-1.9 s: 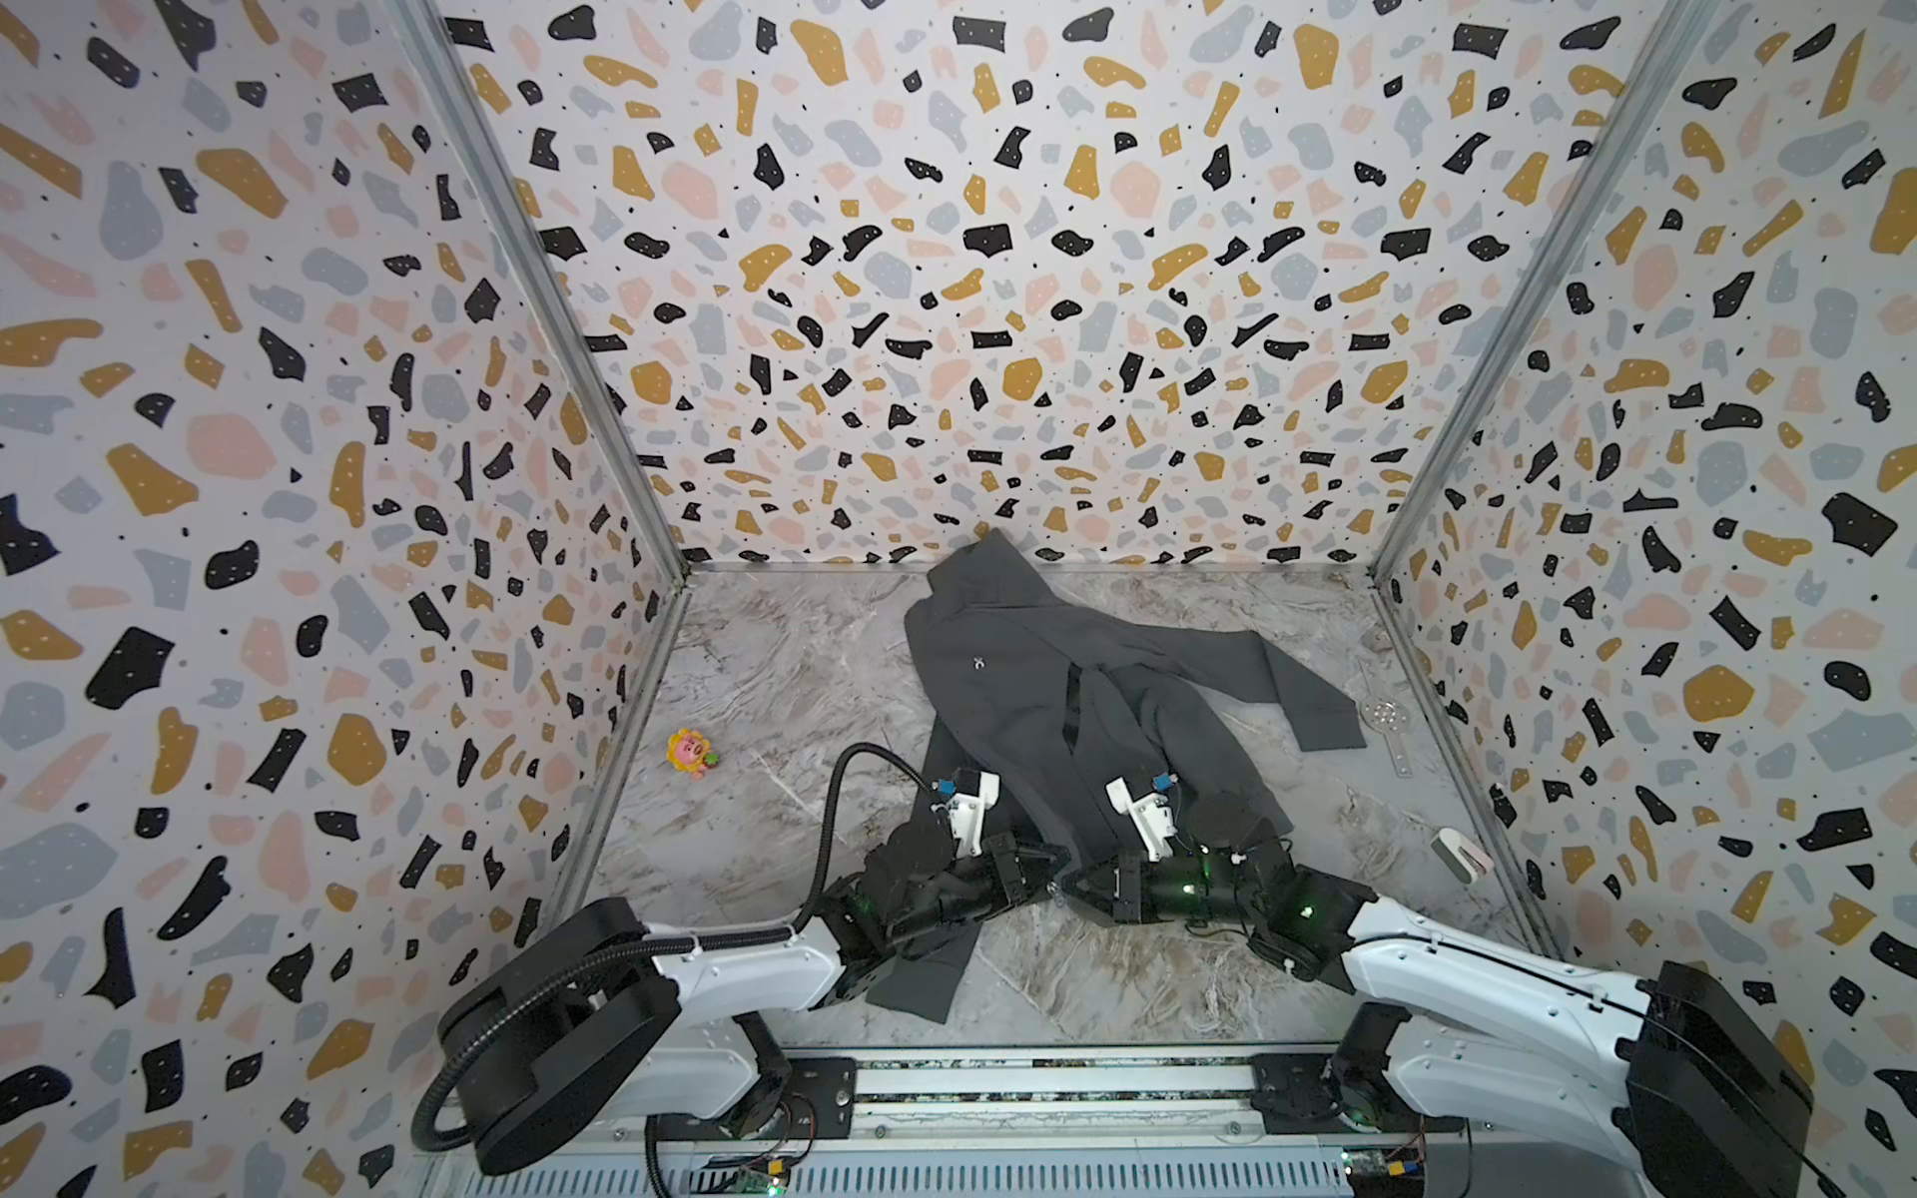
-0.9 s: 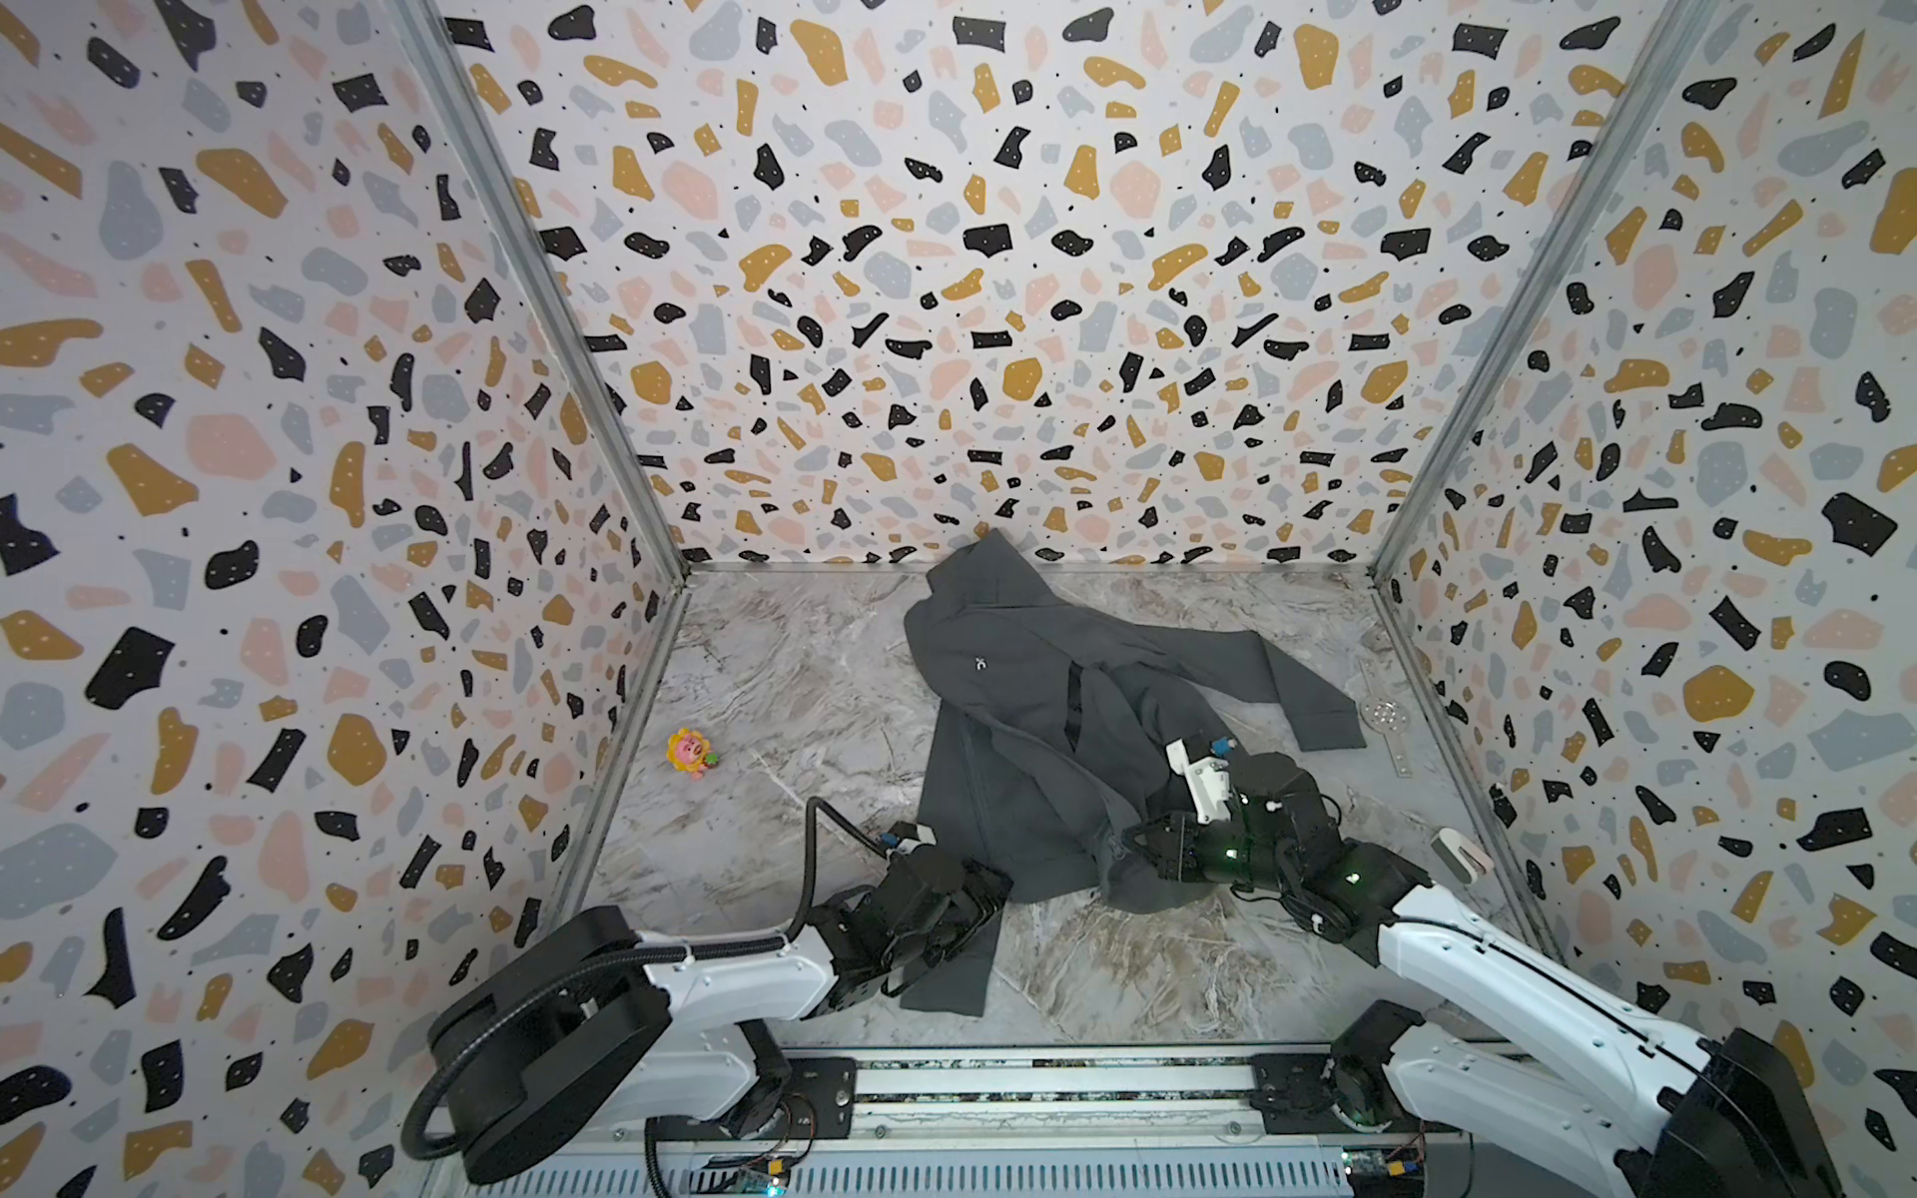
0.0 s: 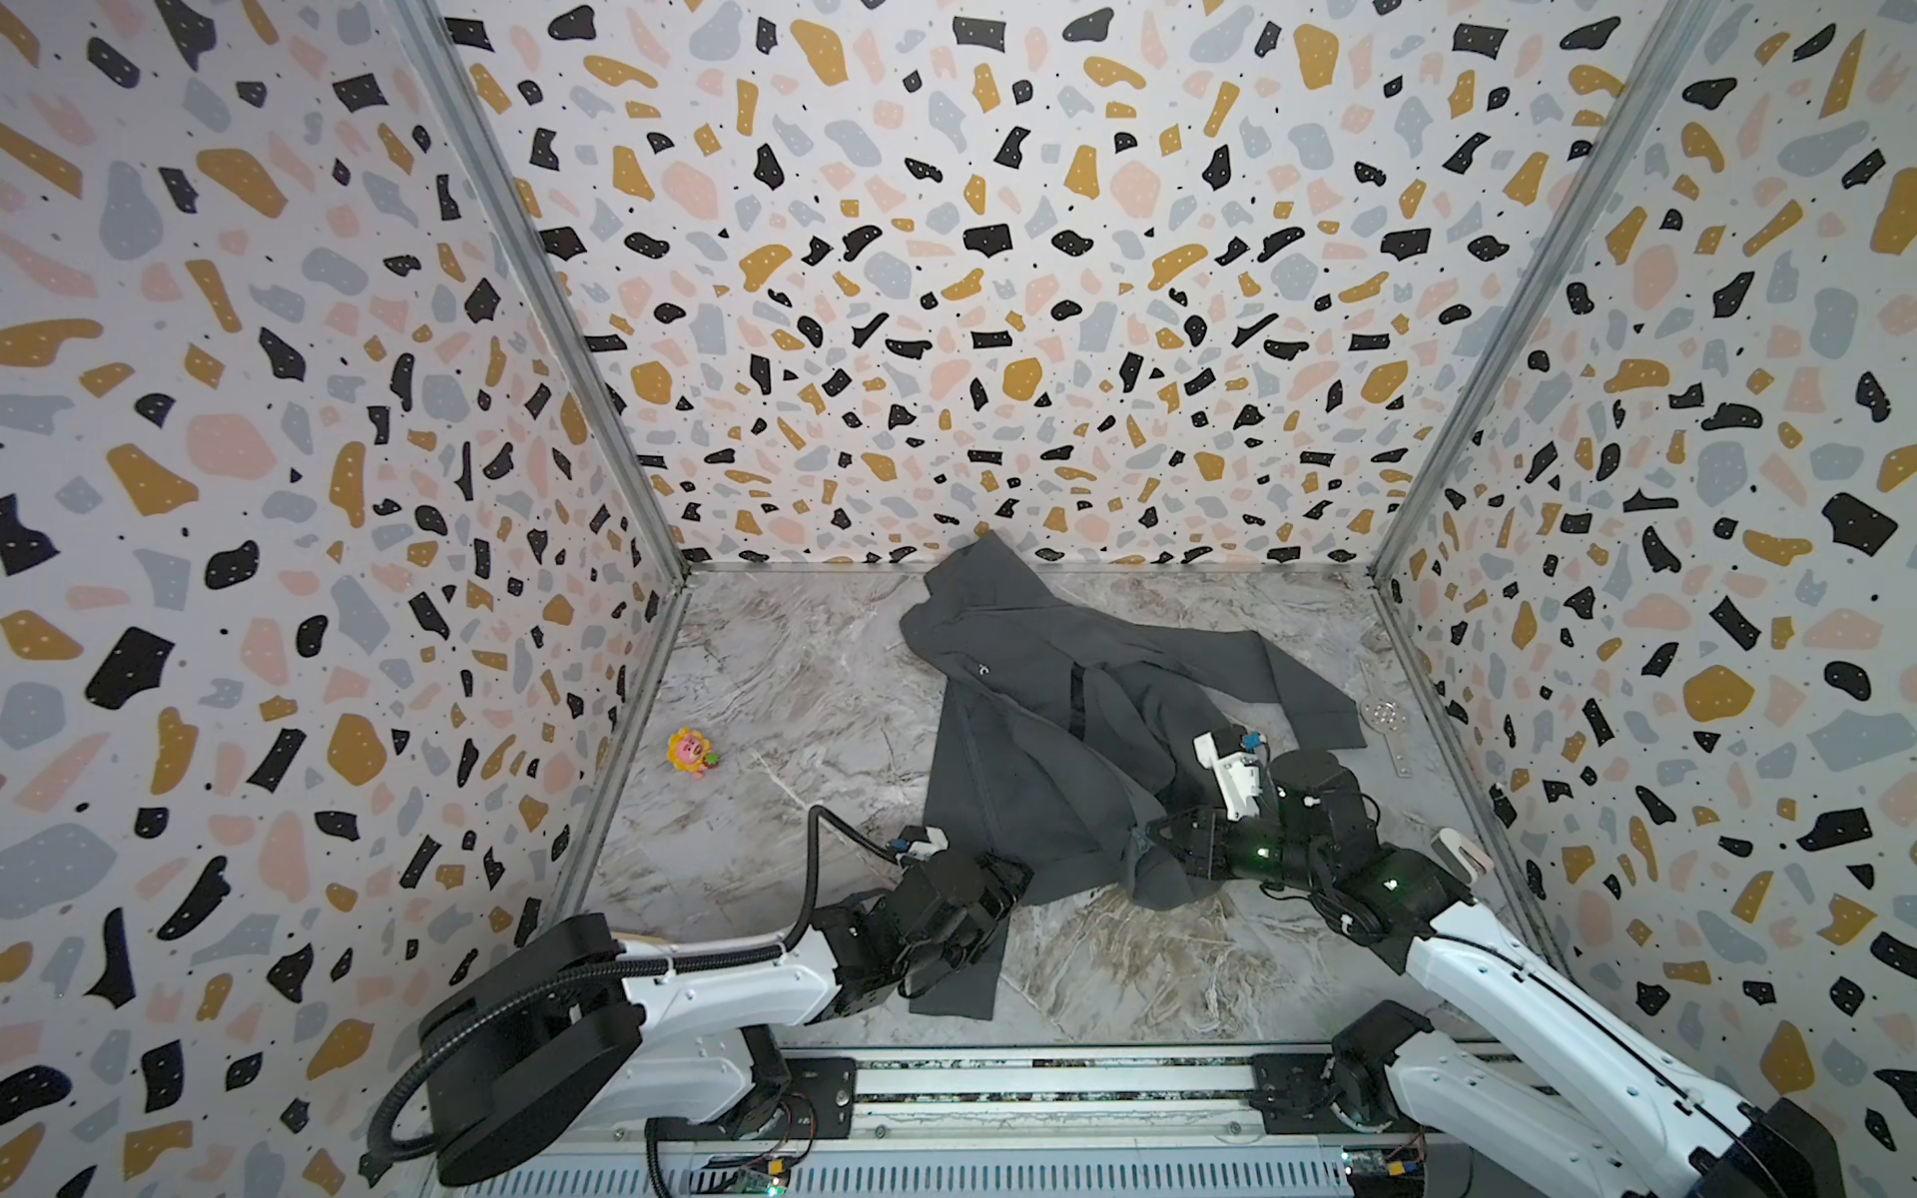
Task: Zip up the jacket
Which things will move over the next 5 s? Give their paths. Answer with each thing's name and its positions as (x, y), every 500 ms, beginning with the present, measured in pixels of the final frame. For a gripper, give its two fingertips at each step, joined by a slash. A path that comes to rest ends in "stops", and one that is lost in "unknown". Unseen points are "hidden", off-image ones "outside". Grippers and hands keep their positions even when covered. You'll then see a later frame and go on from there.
robot's left gripper: (1007, 904)/(1031, 868) (1063, 903)/(1083, 865) (1030, 929)/(1055, 890) (1024, 903)/(1045, 865) (1021, 879)/(1026, 872) (987, 807)/(988, 806) (910, 777)/(911, 777) (969, 863)/(970, 863) (968, 859)/(1021, 874) (899, 854)/(943, 838) (885, 907)/(900, 894)
robot's right gripper: (1149, 830)/(1150, 830) (1156, 834)/(1157, 834) (1157, 837)/(1158, 837) (1156, 841)/(1157, 841) (1159, 842)/(1160, 842) (1159, 788)/(1160, 788) (1193, 774)/(1194, 774) stops

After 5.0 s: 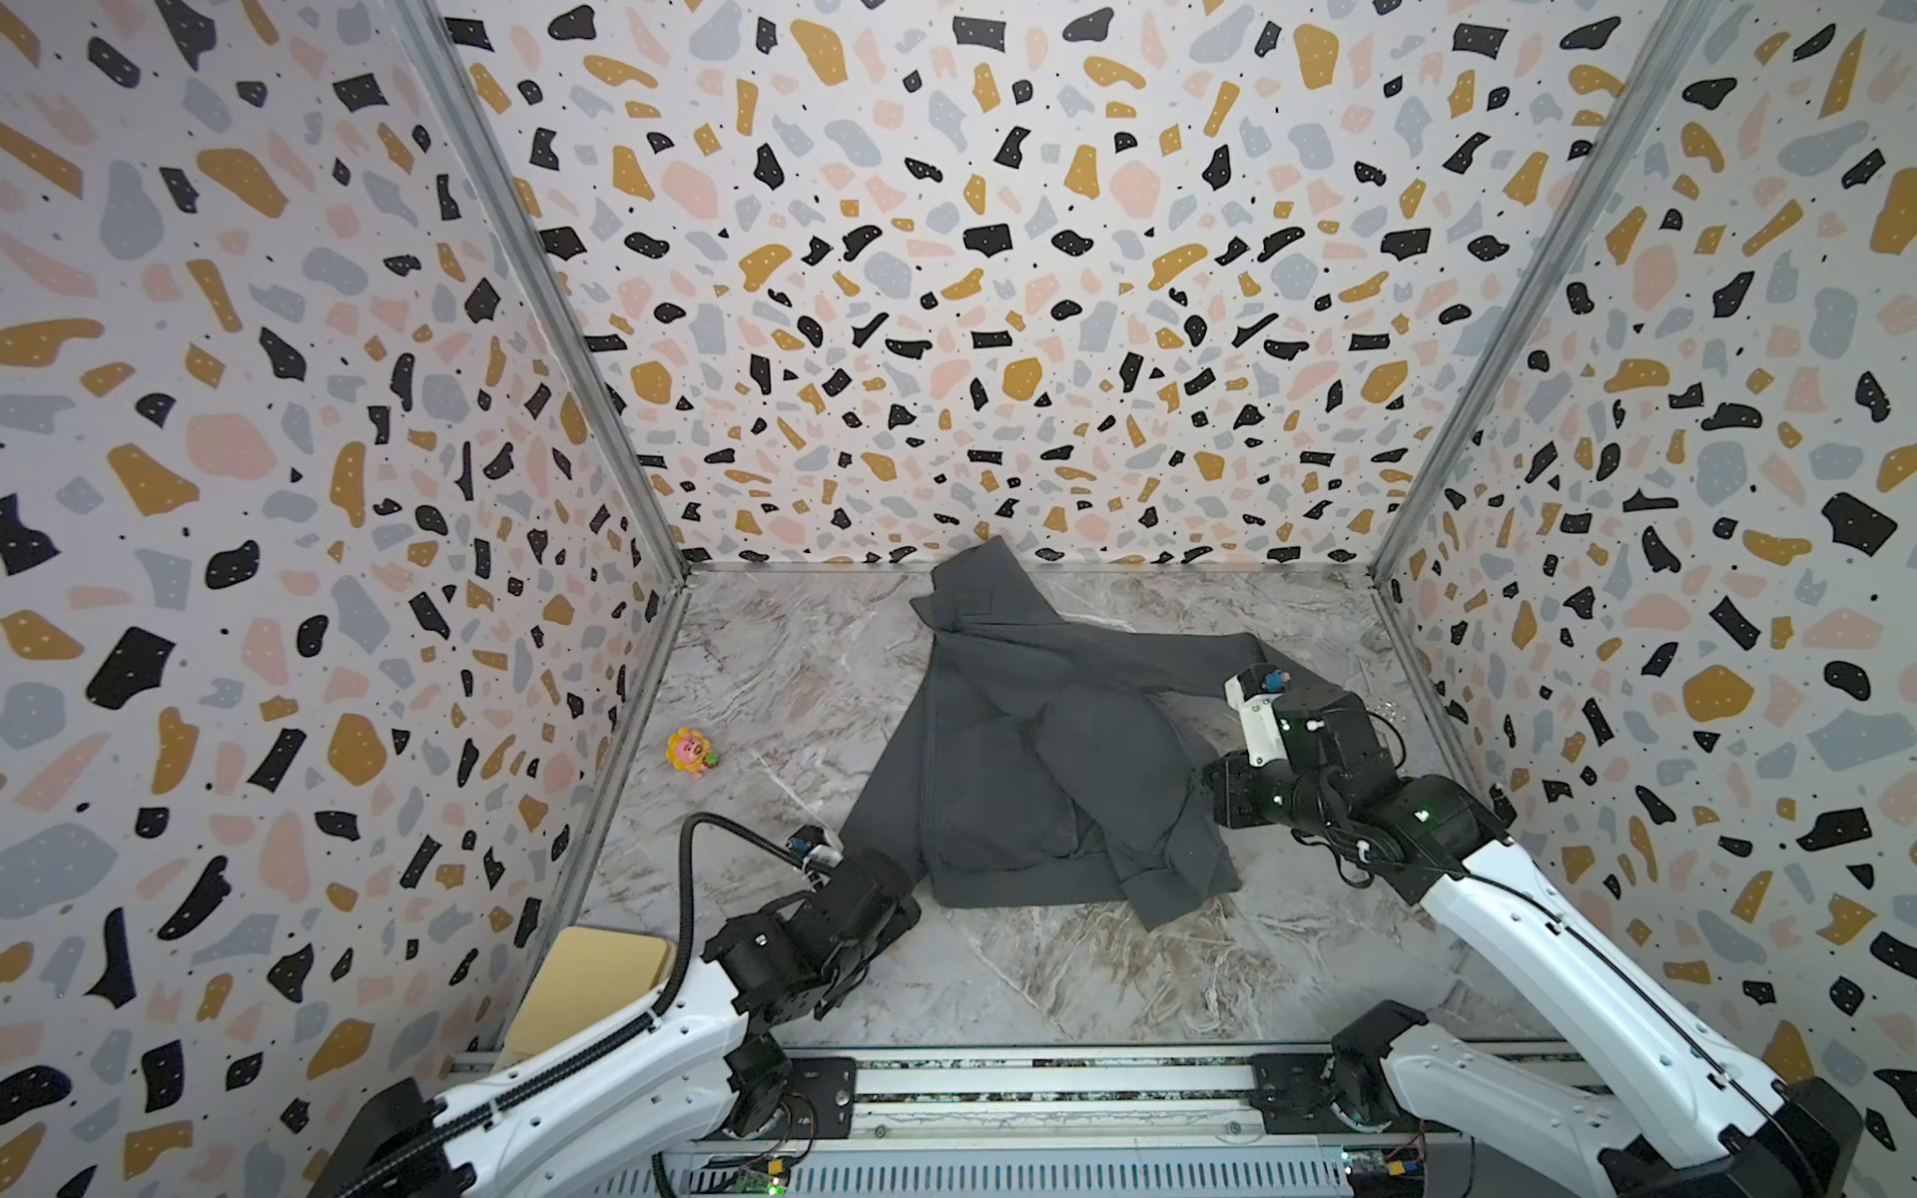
robot's left gripper: (888, 905)/(903, 893) (925, 882)/(935, 875) (925, 868)/(931, 863) (904, 890)/(906, 888) (931, 883)/(933, 881) (935, 882)/(935, 881) (933, 877)/(934, 876) (936, 882)/(936, 882) (945, 878)/(945, 878) (938, 894)/(960, 879) (930, 897)/(964, 874)

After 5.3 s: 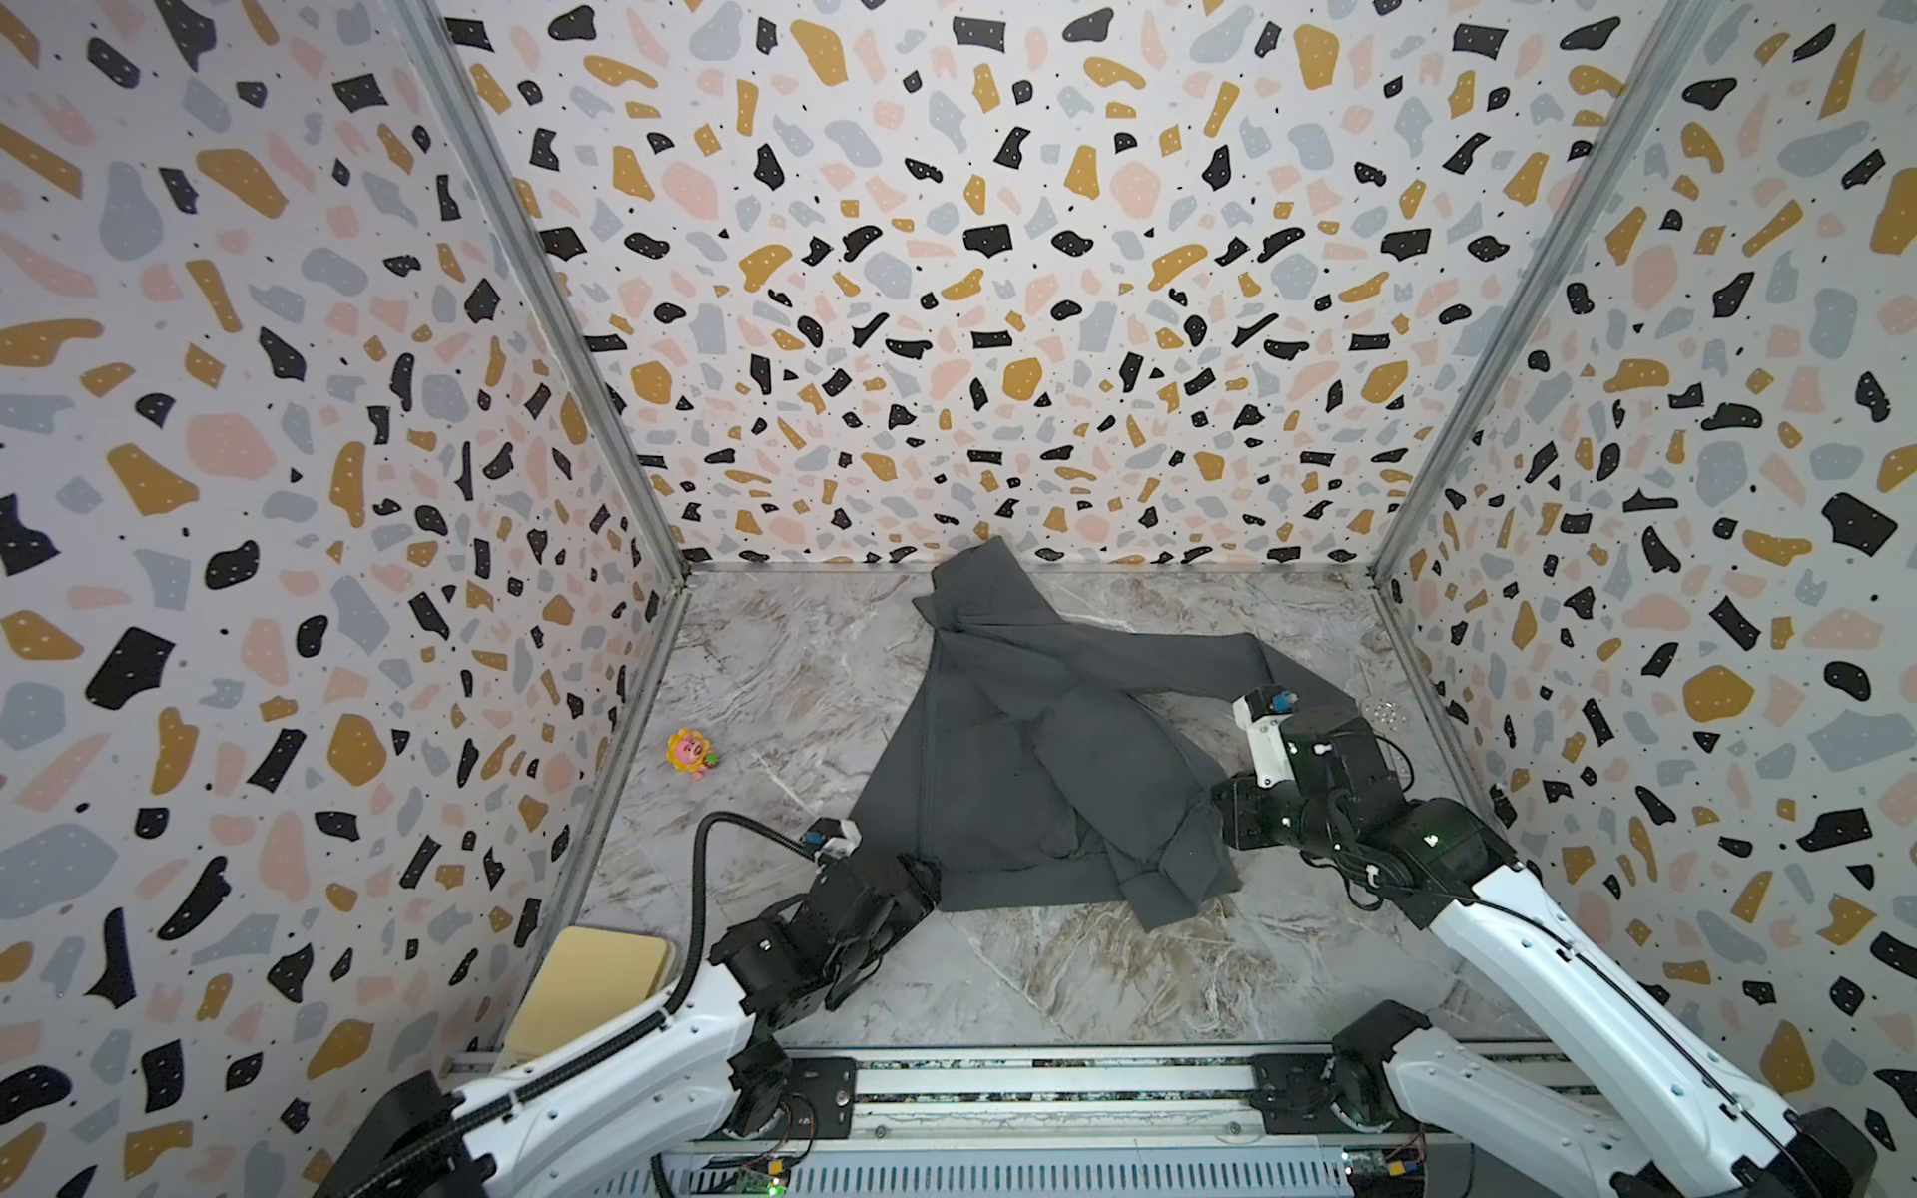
robot's left gripper: (903, 901)/(936, 870) (900, 917)/(929, 889) (910, 902)/(939, 878) (901, 909)/(913, 897) (923, 891)/(935, 882) (924, 897)/(937, 888) (925, 896)/(937, 887) (923, 893)/(936, 884) (930, 887)/(942, 878) (942, 884)/(955, 876) (947, 885)/(974, 870)

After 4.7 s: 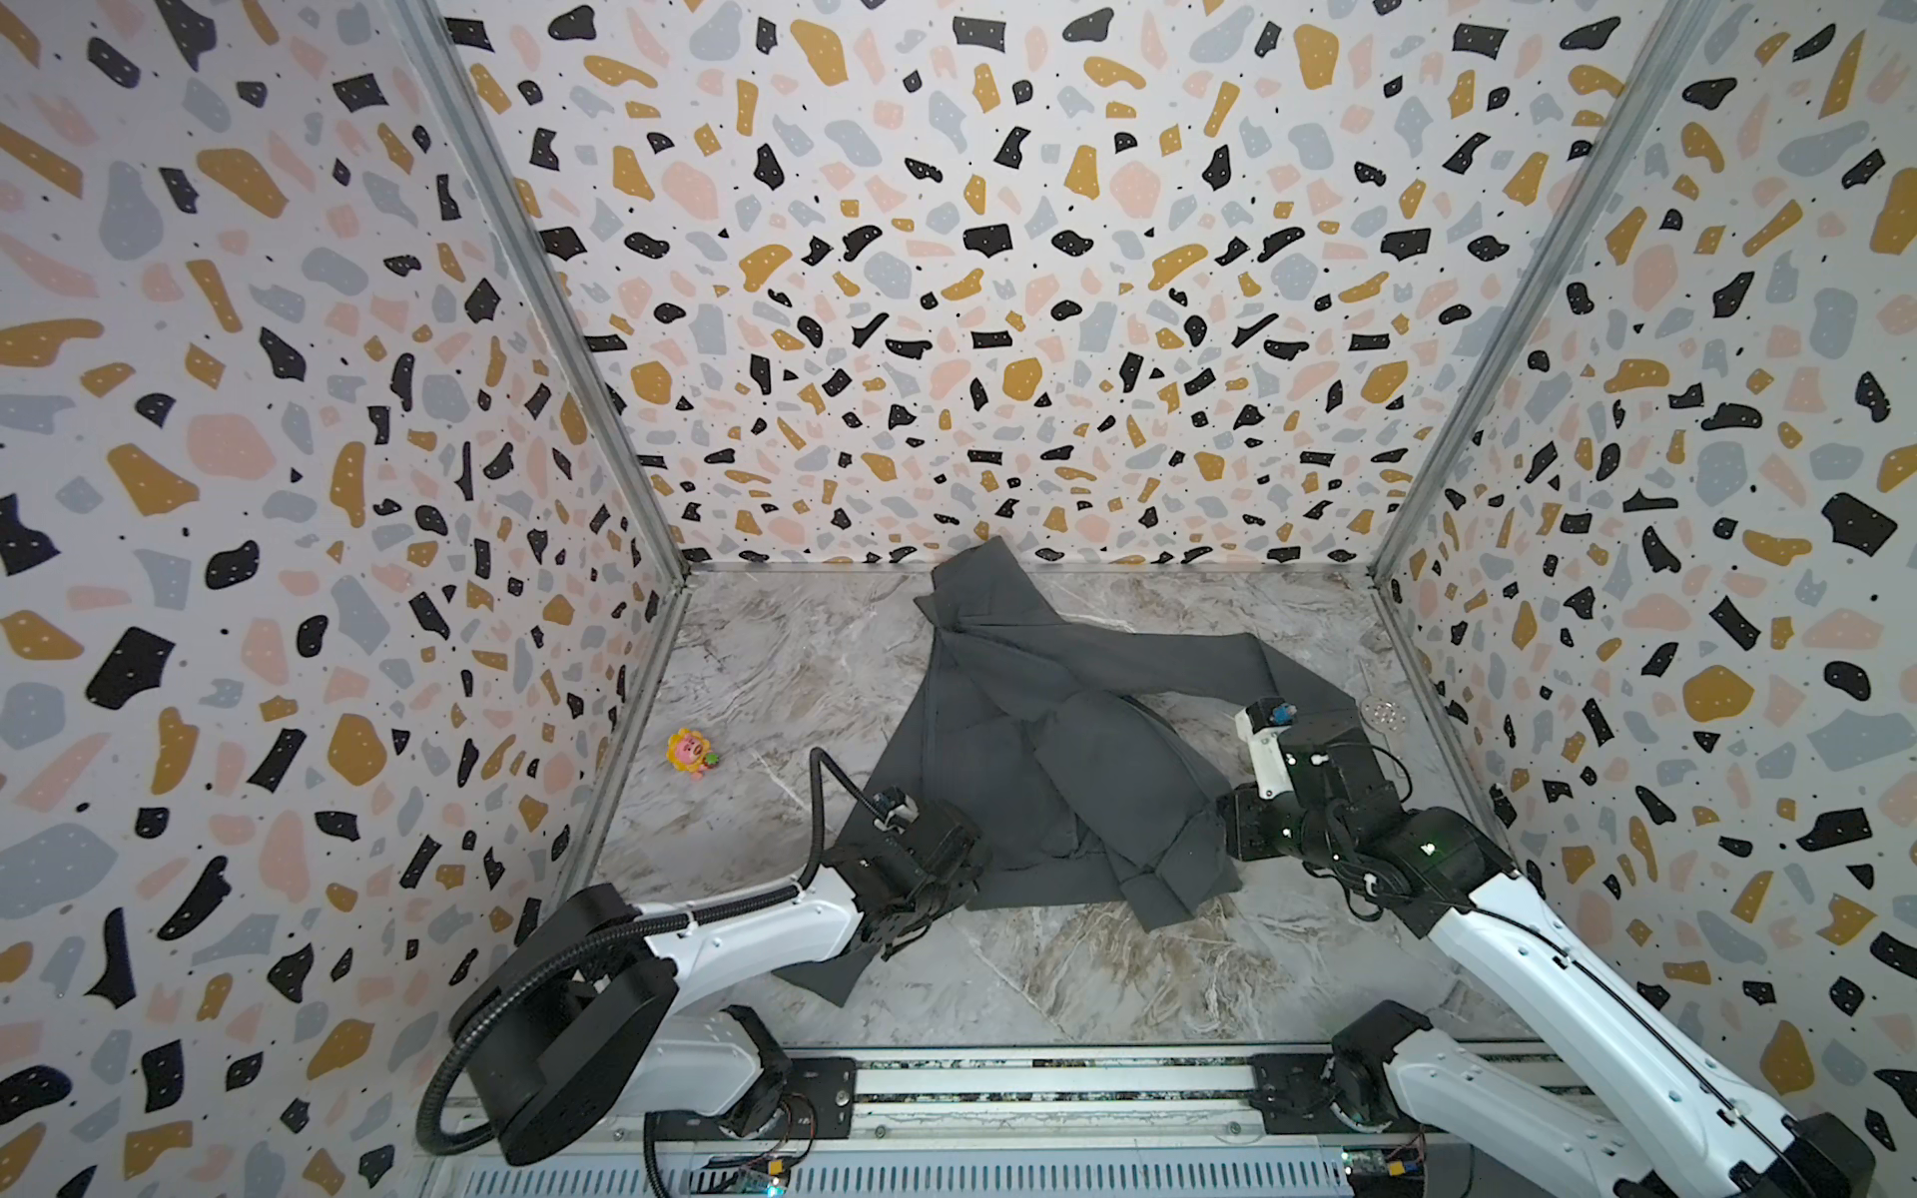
dark gray jacket: (1060, 752) (1060, 752) (1060, 752) (1060, 752) (1059, 754) (1051, 767) (1042, 783) stops
robot's left gripper: (946, 883)/(962, 874) (942, 881)/(972, 863) (946, 888)/(972, 869) (964, 881)/(966, 879) (966, 856)/(968, 855) (1003, 828)/(1004, 828) (1043, 851)/(1044, 852) stops
robot's right gripper: (1220, 803)/(1221, 803) (1221, 803)/(1222, 803) (1220, 804)/(1222, 804) (1223, 807)/(1224, 807) (1179, 822)/(1180, 822) (1101, 839)/(1102, 839) (1083, 835)/(1083, 835) (1093, 854)/(1093, 853) stops

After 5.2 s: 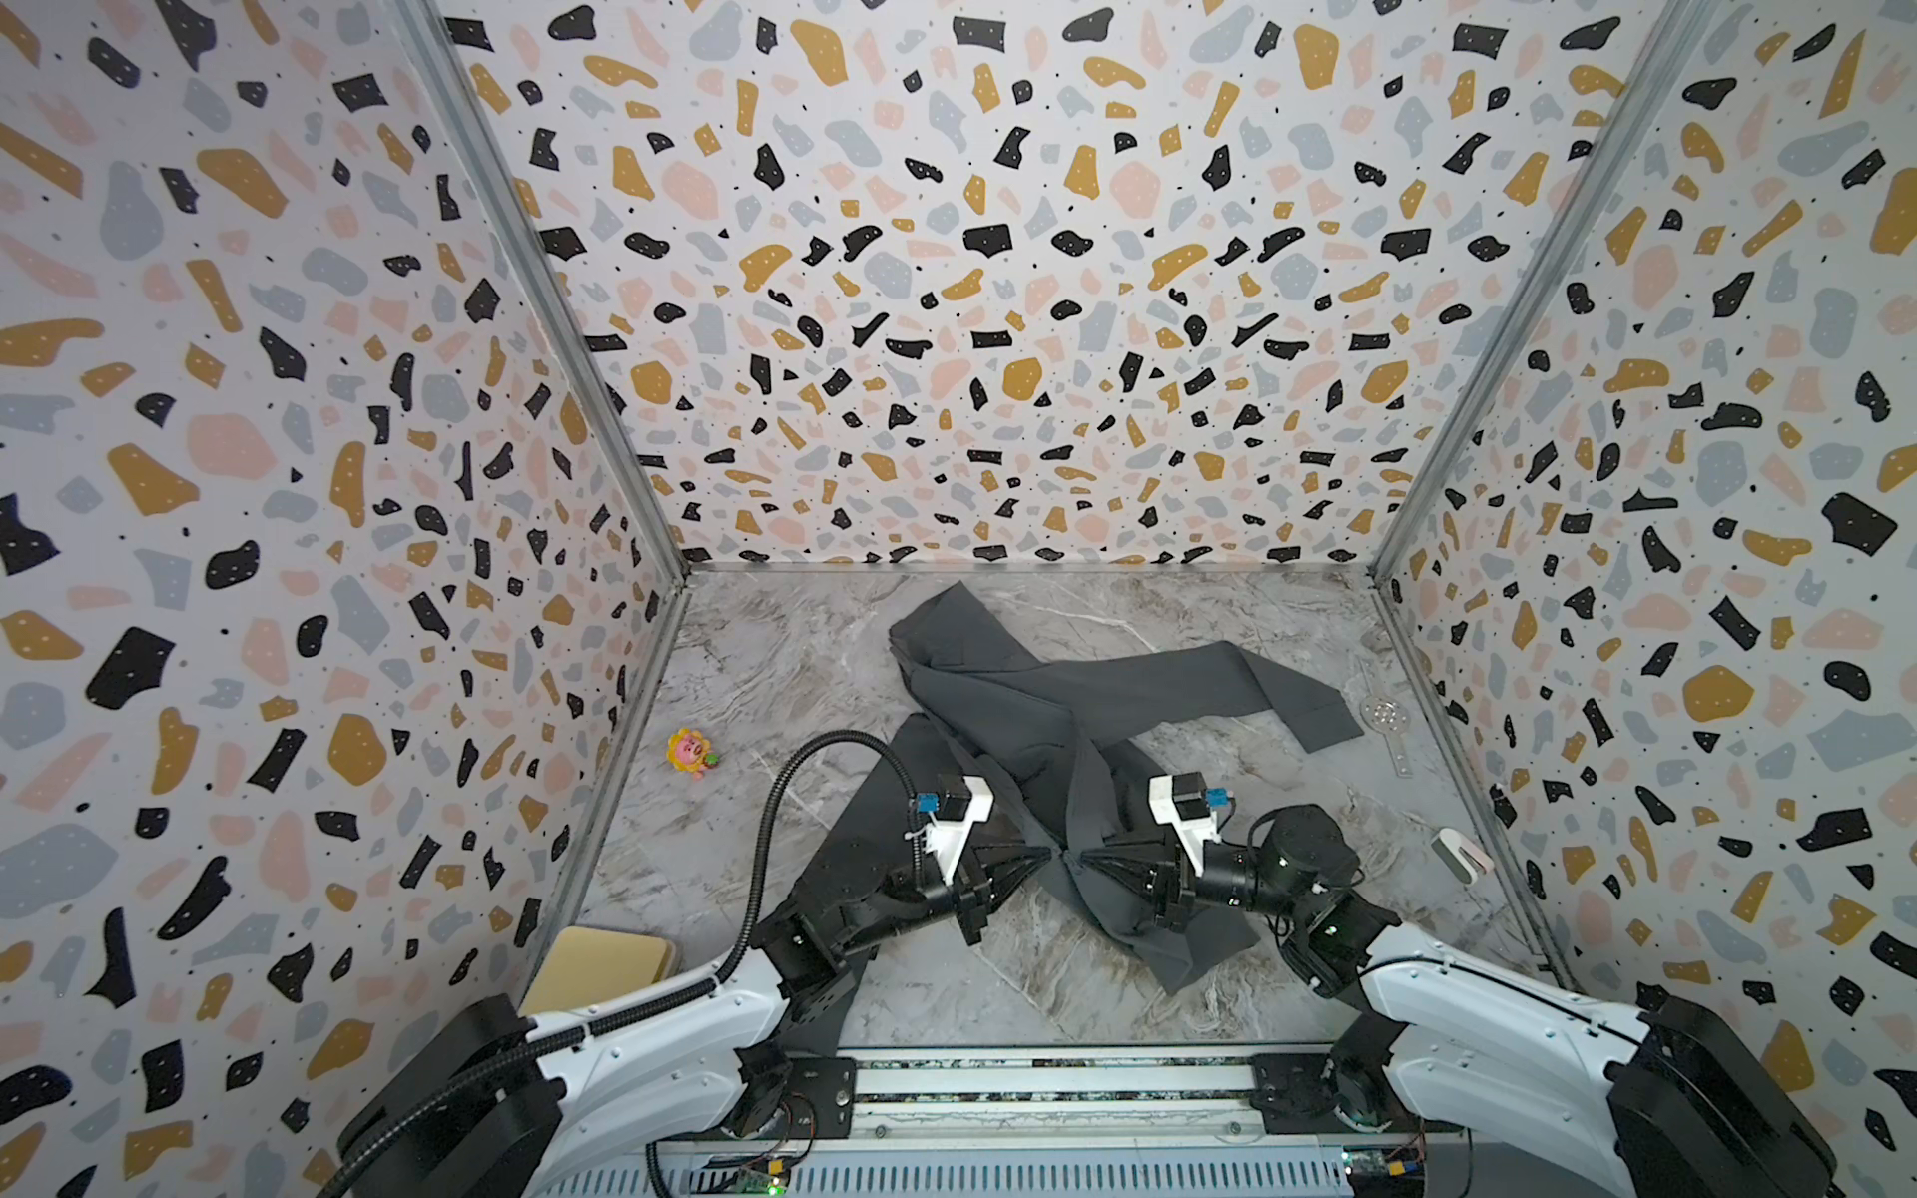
robot's right gripper: (1084, 858)/(1084, 857) (1084, 860)/(1084, 859) (1089, 861)/(1089, 860) (1086, 870)/(1086, 868) (1085, 863)/(1085, 862) (1084, 855)/(1083, 853) (1079, 854)/(1079, 853) (1075, 850)/(1074, 849) (1064, 842)/(1064, 841) (1059, 837)/(1059, 836) (1051, 848)/(1053, 825)

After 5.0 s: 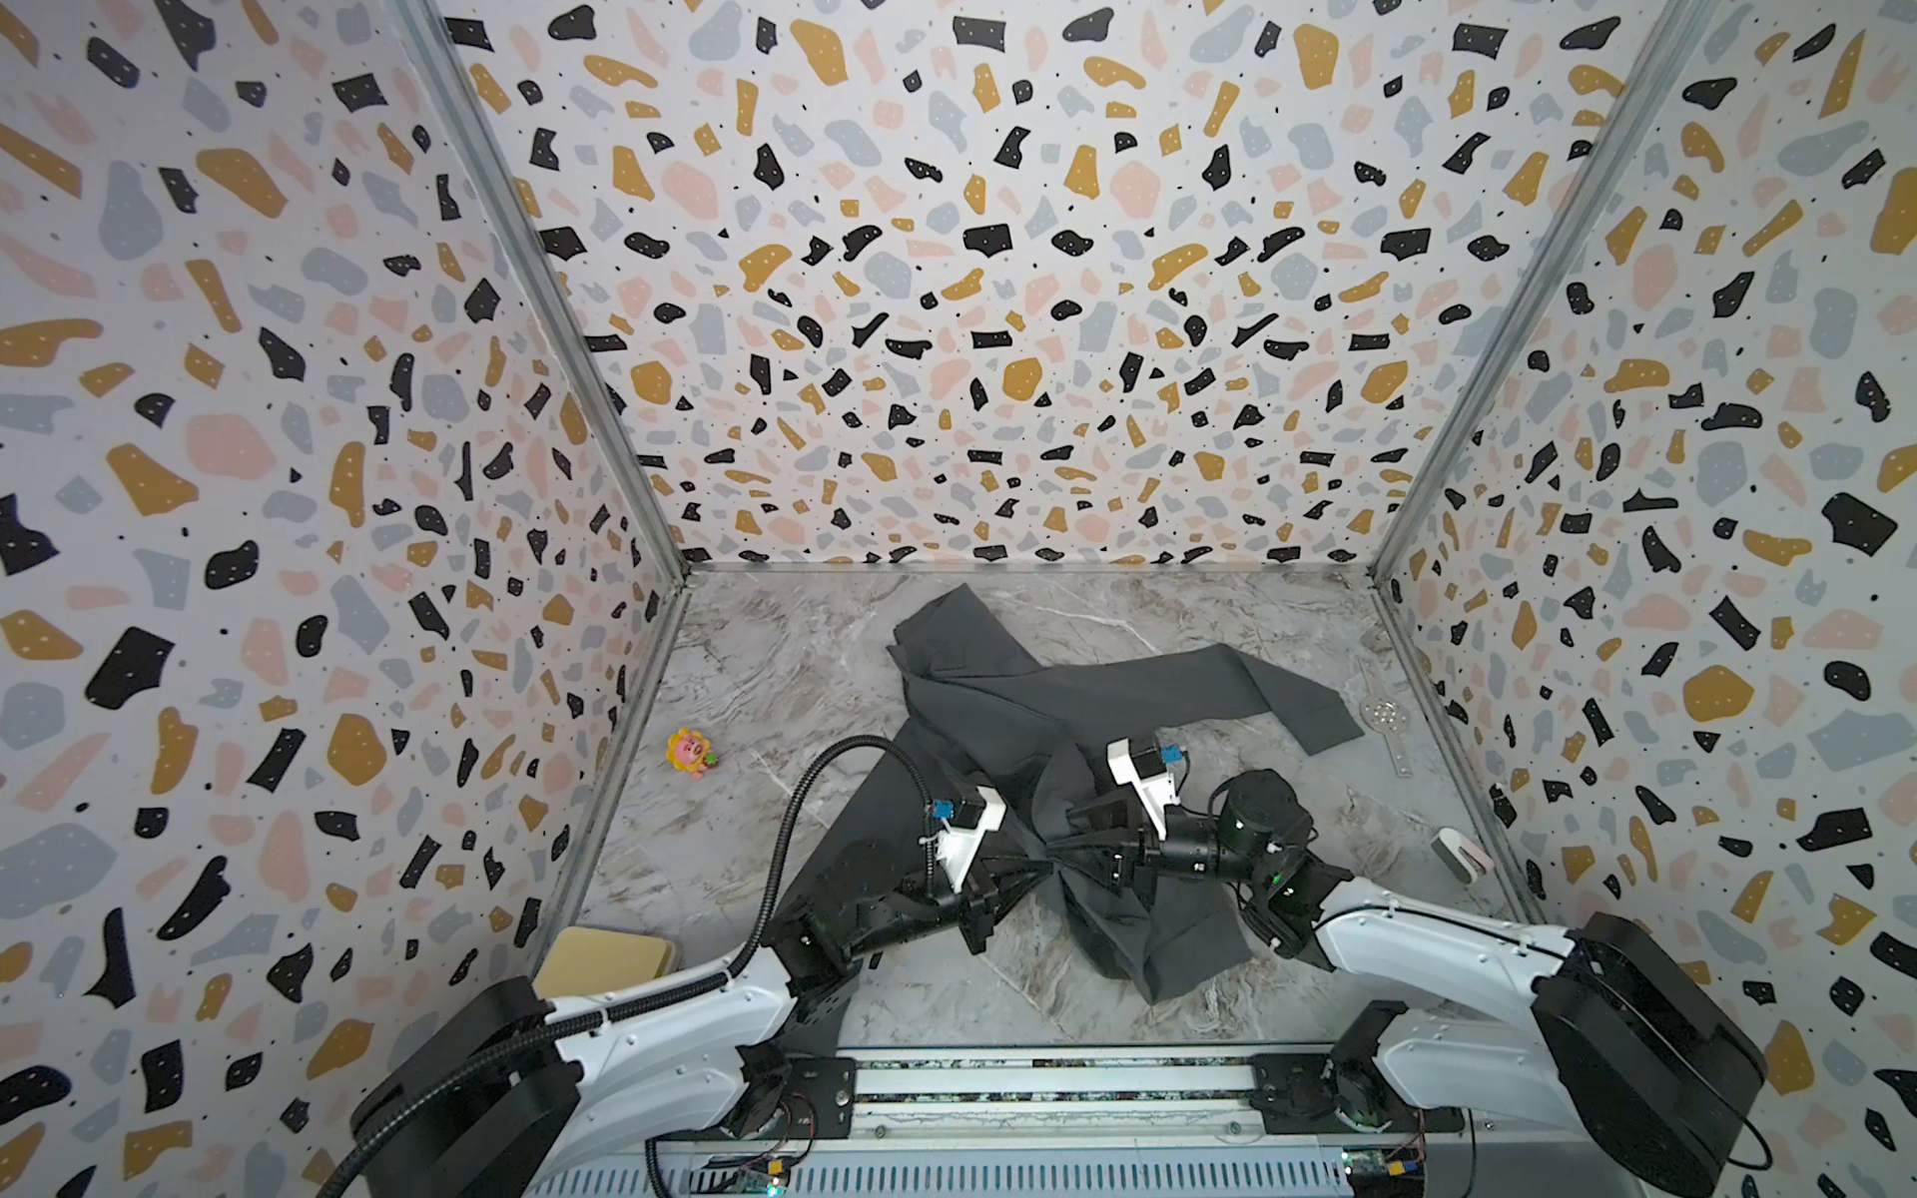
robot's right gripper: (1050, 848)/(1052, 823) (1073, 833)/(1090, 787) (1064, 874)/(1077, 803) (1061, 902)/(1063, 831) (1062, 912)/(1059, 842) (1066, 923)/(1059, 854) stops

